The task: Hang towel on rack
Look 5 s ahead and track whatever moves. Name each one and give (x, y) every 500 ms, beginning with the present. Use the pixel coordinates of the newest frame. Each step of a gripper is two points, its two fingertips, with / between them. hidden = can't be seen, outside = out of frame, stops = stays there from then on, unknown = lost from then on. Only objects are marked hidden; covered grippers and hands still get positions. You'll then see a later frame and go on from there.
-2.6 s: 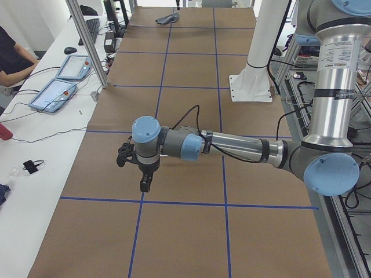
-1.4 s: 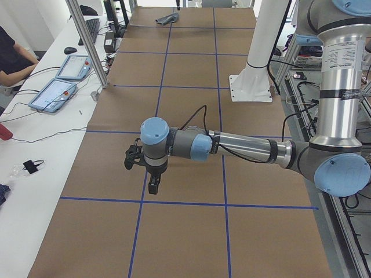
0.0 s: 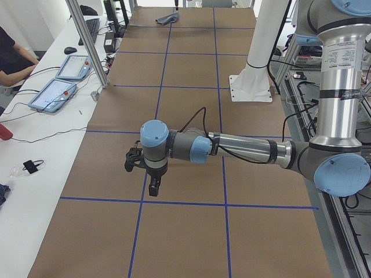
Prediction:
grey and blue towel: (168, 19) (168, 19) (168, 19) (168, 19) (168, 19) (167, 18) (166, 17) (165, 16) (158, 14) (153, 20) (150, 30)
robot's left gripper: (155, 193)/(160, 174) (157, 194)/(162, 175) (156, 193)/(161, 173) (155, 192)/(160, 172) (154, 191)/(160, 172) (154, 191)/(159, 171) (154, 191)/(159, 171) (153, 191)/(159, 171) (153, 192)/(159, 172) (148, 188)/(154, 169) (127, 160)/(131, 142)
robot's right gripper: (178, 12)/(178, 7) (178, 15)/(177, 10) (174, 17)/(172, 11) (172, 19)/(170, 13) (173, 21)/(171, 15) (175, 22)/(172, 16) (174, 21)/(173, 18) (168, 13)/(168, 13) (158, 7)/(158, 7) (150, 11)/(150, 10) (152, 22)/(152, 22)

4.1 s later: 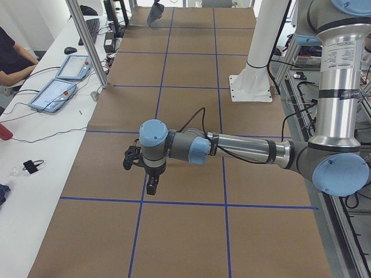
grey and blue towel: (155, 13) (152, 23) (150, 30) hidden hidden hidden hidden (169, 57) stops
robot's left gripper: (153, 192)/(159, 172) (142, 183)/(147, 163) (126, 146)/(129, 129) (138, 102)/(137, 89) (152, 76)/(146, 64) (156, 71)/(150, 58) (157, 69)/(152, 56) (161, 68)/(155, 55) (165, 67)/(158, 54) (165, 64)/(159, 54) (163, 62)/(160, 56)
robot's right gripper: (155, 7)/(155, 7) (150, 14)/(150, 14) (153, 25)/(153, 24) (154, 30)/(154, 29) (158, 40)/(158, 40) (163, 47)/(163, 47) (165, 50)/(165, 50) stops

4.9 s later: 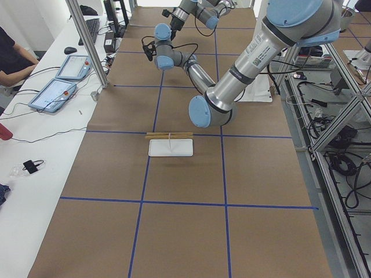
grey and blue towel: (169, 57) (168, 57) (168, 57) (160, 71) (152, 85) (148, 104) (149, 122) (156, 131) (158, 135) (159, 139) (161, 142)
robot's left gripper: (164, 63)/(160, 55) (162, 59)/(162, 59) (160, 58)/(160, 58) (154, 54)/(154, 54) (146, 67)/(146, 67) (144, 92)/(144, 92) (150, 114)/(150, 114) (161, 138)/(161, 137) (165, 150)/(165, 150) (161, 147)/(161, 145) (156, 159)/(157, 142)
robot's right gripper: (165, 49)/(165, 49) (165, 49)/(165, 49) (166, 49)/(166, 49) (167, 47)/(170, 46) (165, 45)/(167, 42) (162, 39)/(163, 35) (164, 25)/(162, 18) (167, 22)/(166, 16) (172, 20)/(171, 15) (173, 20)/(172, 14) (174, 18)/(174, 13)

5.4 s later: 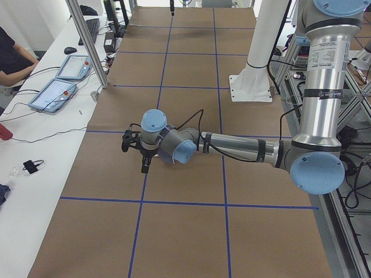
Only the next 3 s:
robot's left gripper: (146, 170)/(150, 153) (131, 179)/(140, 161) (133, 202)/(146, 184) (132, 209)/(142, 190) (137, 197)/(144, 177) stops
robot's right gripper: (174, 17)/(174, 13) (176, 15)/(176, 11) (179, 14)/(180, 9) stops

